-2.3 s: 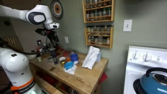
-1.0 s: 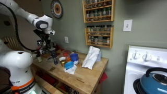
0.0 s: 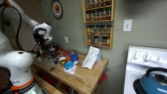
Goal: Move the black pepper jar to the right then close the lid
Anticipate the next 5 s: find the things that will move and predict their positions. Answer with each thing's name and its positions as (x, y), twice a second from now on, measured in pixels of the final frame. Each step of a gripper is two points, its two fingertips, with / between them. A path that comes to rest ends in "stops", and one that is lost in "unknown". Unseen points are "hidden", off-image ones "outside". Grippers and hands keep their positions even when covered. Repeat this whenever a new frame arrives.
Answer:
black pepper jar: (39, 58) (39, 58) (39, 58) (39, 58) (39, 58) (39, 58) (40, 58) (42, 58) stops
gripper: (42, 50)/(40, 46) (42, 55)/(43, 51) (41, 57)/(43, 53) (39, 58)/(42, 54) (38, 58)/(41, 55) (38, 58)/(39, 56) (38, 58)/(40, 56) (41, 58)/(42, 56) (42, 58)/(44, 56) (42, 57)/(44, 53) (43, 53)/(43, 50)

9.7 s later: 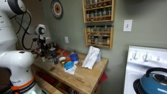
gripper: (43, 52)/(42, 51) (43, 52)/(42, 51) (42, 53)/(42, 52) (42, 54)/(42, 53) (42, 56)/(42, 55) (42, 56)/(42, 55) (42, 57)/(42, 55) (42, 58)/(42, 56) (42, 57)/(42, 55) (41, 53)/(41, 51) (42, 54)/(41, 53)

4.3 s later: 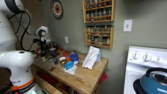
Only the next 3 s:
gripper: (42, 54)/(42, 52) (41, 53)/(41, 52) (42, 55)/(42, 55) (42, 55)/(42, 55) (42, 53)/(42, 51) (41, 50)/(40, 47) (41, 49)/(41, 47)

